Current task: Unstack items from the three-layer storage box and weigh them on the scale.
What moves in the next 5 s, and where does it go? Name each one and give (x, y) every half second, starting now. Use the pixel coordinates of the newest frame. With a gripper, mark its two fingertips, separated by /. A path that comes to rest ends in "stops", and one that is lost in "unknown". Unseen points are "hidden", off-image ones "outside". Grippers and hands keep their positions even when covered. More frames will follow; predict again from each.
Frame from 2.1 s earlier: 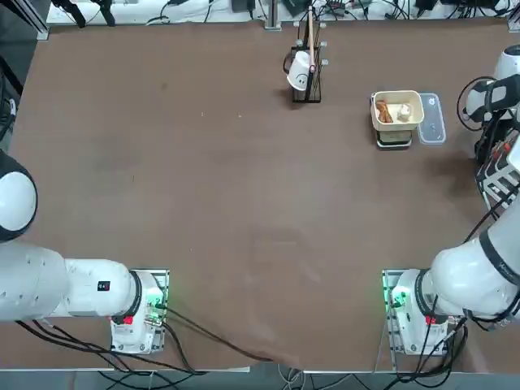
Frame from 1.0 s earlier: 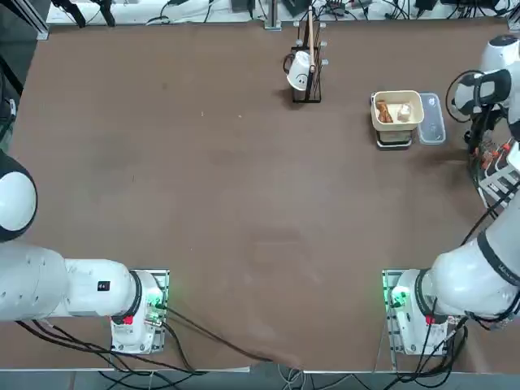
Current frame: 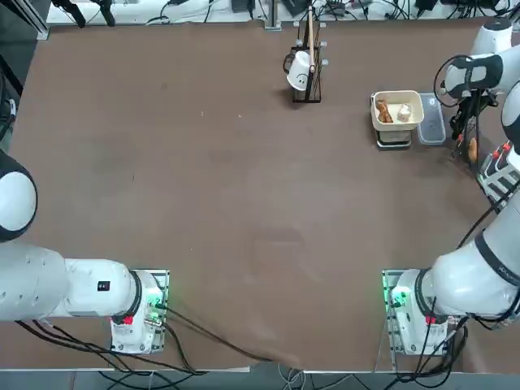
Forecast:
brown bread piece: (473, 149) (471, 149) (471, 149) (471, 149) (471, 149) (471, 149) (471, 149) (471, 149) (474, 145) (466, 127) (443, 101)
right gripper: (455, 140)/(461, 136) (454, 132)/(461, 128) (467, 131)/(480, 125) (477, 142)/(493, 135) (470, 150)/(481, 146) (468, 151)/(478, 146) (464, 152)/(476, 147) (464, 153)/(475, 147) (468, 147)/(478, 142) (460, 128)/(470, 125) (435, 102)/(447, 99)

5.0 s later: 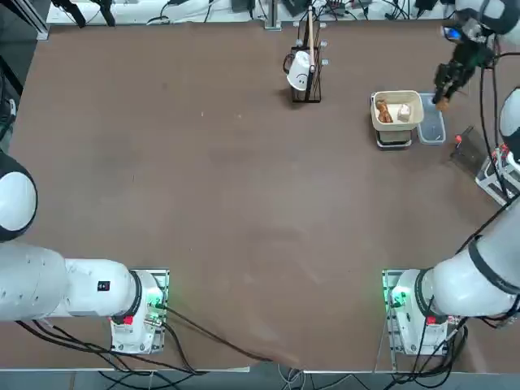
brown bread piece: (443, 101) (410, 106) (401, 114) (395, 115) stops
translucent drawer with red knob: (472, 152) (472, 152) (472, 152) (472, 152) (473, 153) (473, 153) (478, 157) (485, 164) (492, 170) stops
right gripper: (435, 102)/(447, 99) (406, 100)/(419, 100) (410, 100)/(427, 101) (440, 111)/(450, 109) (446, 125)/(454, 121) (451, 138)/(459, 134) (459, 149)/(466, 145) (468, 157)/(474, 153) (474, 165)/(481, 160) (477, 169)/(483, 165) (478, 164)/(486, 159)

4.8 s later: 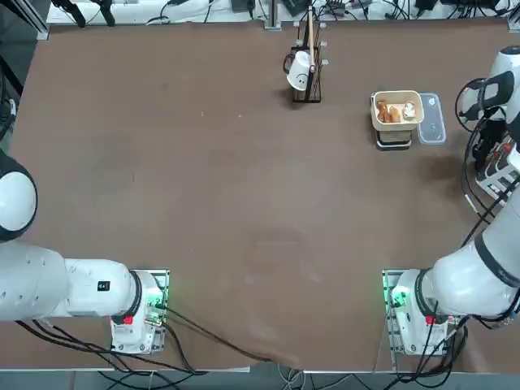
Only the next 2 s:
right gripper: (477, 170)/(483, 165) (474, 150)/(483, 144) (454, 101)/(469, 98) (453, 58)/(477, 59) (436, 33)/(464, 36)

